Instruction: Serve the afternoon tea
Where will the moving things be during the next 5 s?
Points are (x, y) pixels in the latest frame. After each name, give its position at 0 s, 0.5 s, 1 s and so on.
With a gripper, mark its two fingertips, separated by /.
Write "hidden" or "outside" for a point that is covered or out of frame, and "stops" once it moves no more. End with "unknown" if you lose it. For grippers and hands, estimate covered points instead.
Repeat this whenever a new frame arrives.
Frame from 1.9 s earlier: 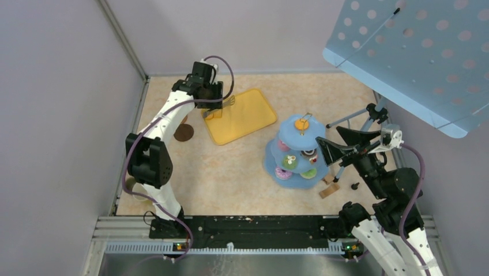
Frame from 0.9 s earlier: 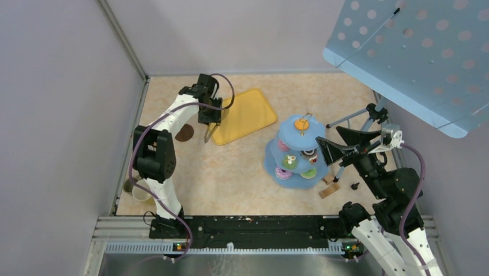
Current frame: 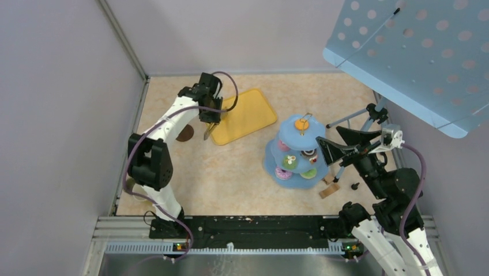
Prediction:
metal tongs: (216, 120) (242, 123) (253, 133) (265, 143) (274, 151) (269, 143) (236, 114) (201, 106) (199, 108) stops
rectangular orange biscuit: (223, 111) (267, 104) (280, 116) (293, 129) (304, 140) (304, 143) (305, 144) (303, 143) stops
robot's left gripper: (212, 122)/(218, 123) (236, 122)/(241, 126) (247, 144)/(250, 148) (270, 150)/(272, 154) (270, 148)/(274, 153) (268, 141)/(274, 150) (228, 113)/(240, 121) (182, 101)/(197, 102) (197, 114)/(208, 113) (197, 116)/(209, 115) (196, 118)/(208, 118)
robot's right gripper: (319, 136)/(337, 126) (327, 132)/(348, 123) (327, 132)/(348, 123) (331, 134)/(352, 125) (332, 136)/(353, 126) (332, 136)/(353, 126) (330, 136)/(350, 127) (326, 137)/(346, 127) stops

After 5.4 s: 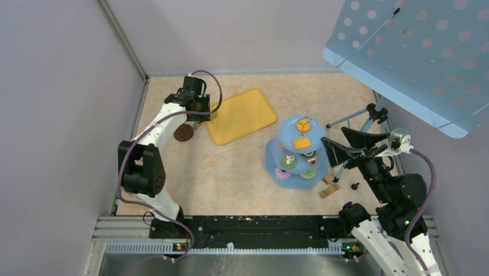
metal tongs: (203, 113) (210, 119) (239, 107) (250, 127) (255, 138) (247, 132) (239, 125) (238, 118) (241, 119) (239, 119) (236, 118)
round orange biscuit: hidden hidden (261, 89) (277, 115) (288, 134) stops
robot's left gripper: (198, 119)/(208, 119) (205, 121)/(211, 122) (233, 107)/(239, 110) (251, 136)/(256, 141) (252, 136)/(258, 142) (247, 130)/(254, 136) (219, 118)/(228, 123) (239, 116)/(244, 120) (236, 117)/(243, 122) (229, 120)/(241, 125) (190, 118)/(209, 113)
robot's right gripper: (324, 137)/(342, 127) (324, 137)/(342, 127) (326, 136)/(346, 127) (327, 136)/(347, 127) (327, 136)/(347, 127) (327, 137)/(347, 128) (327, 137)/(346, 128) (331, 142)/(351, 131) (332, 144)/(352, 133) stops

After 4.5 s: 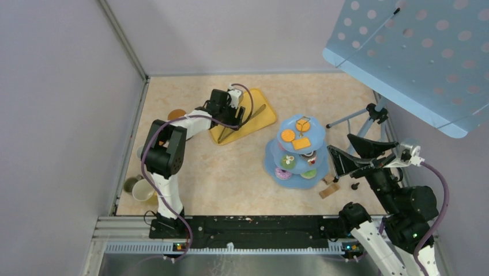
dark brown coaster: (183, 133) (183, 133) (185, 135) (199, 155) (231, 181) (252, 190) stops
robot's left gripper: (228, 120)/(241, 125) (187, 120)/(205, 114) (188, 132)/(204, 123) (200, 157)/(217, 149) (236, 184)/(254, 178) (261, 190)/(281, 188) (214, 152)/(236, 148) (140, 158)/(153, 139) (135, 165)/(144, 145) (135, 186)/(144, 163) (149, 191)/(157, 172)
robot's right gripper: (330, 145)/(349, 134) (329, 145)/(347, 134) (328, 146)/(346, 135) (327, 145)/(345, 134) (324, 143)/(343, 132) (324, 143)/(342, 133) (325, 143)/(343, 132) (324, 143)/(342, 132) (324, 143)/(342, 132) (316, 142)/(333, 131) (316, 142)/(333, 131)

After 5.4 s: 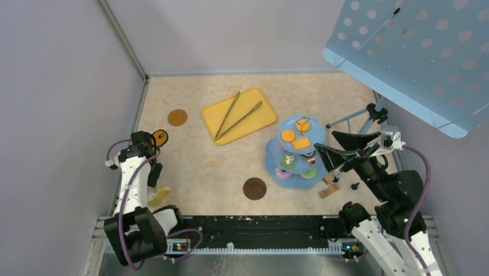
yellow mug: (153, 194) (169, 178) (222, 163) (255, 182) stops
light brown coaster: (177, 117) (177, 117) (177, 117) (177, 117) (177, 117) (177, 117) (177, 117) hidden (177, 117) (177, 117) (184, 129)
robot's left gripper: (153, 186)/(156, 178) (168, 172)/(168, 172) (231, 165)/(231, 165) (259, 185)/(259, 185) (261, 187)/(261, 187) (262, 188)/(263, 189) (238, 145)/(254, 154) (184, 105)/(205, 99) (176, 113)/(187, 104) (181, 112)/(190, 104) (186, 132)/(194, 123)

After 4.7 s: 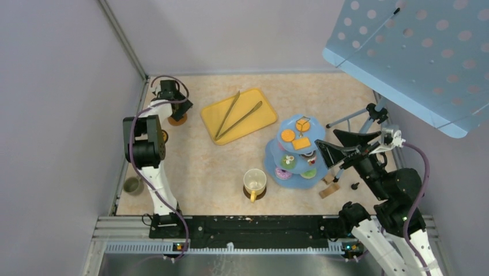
light brown coaster: (177, 117) (189, 137) (221, 152) (239, 154) (244, 152) stops
grey-blue cup: hidden hidden hidden (147, 156) (147, 156) (147, 156) (147, 156) (148, 156) (151, 157) (191, 139) (224, 142)
robot's left gripper: (183, 117)/(191, 108) (194, 140)/(203, 132) (233, 159)/(243, 154) (249, 155)/(259, 150) (236, 144)/(254, 138) (151, 149)/(166, 133) (146, 156)/(160, 140) (147, 156)/(160, 141) (153, 151)/(153, 151) (202, 132)/(202, 132) (245, 147)/(245, 147)

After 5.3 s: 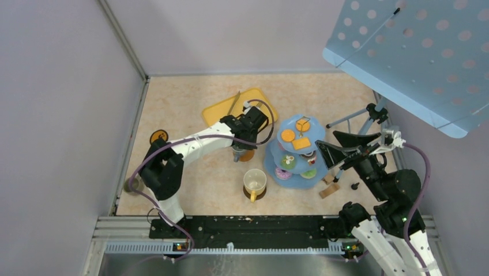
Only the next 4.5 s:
robot's left gripper: (249, 147)/(249, 147) (249, 147)/(253, 148) (214, 119)/(237, 121) (150, 140)/(169, 128) (146, 136)/(160, 123) (148, 141)/(160, 128) (158, 149)/(168, 137) (168, 152)/(181, 143) (153, 137)/(169, 127) (156, 140)/(169, 131)

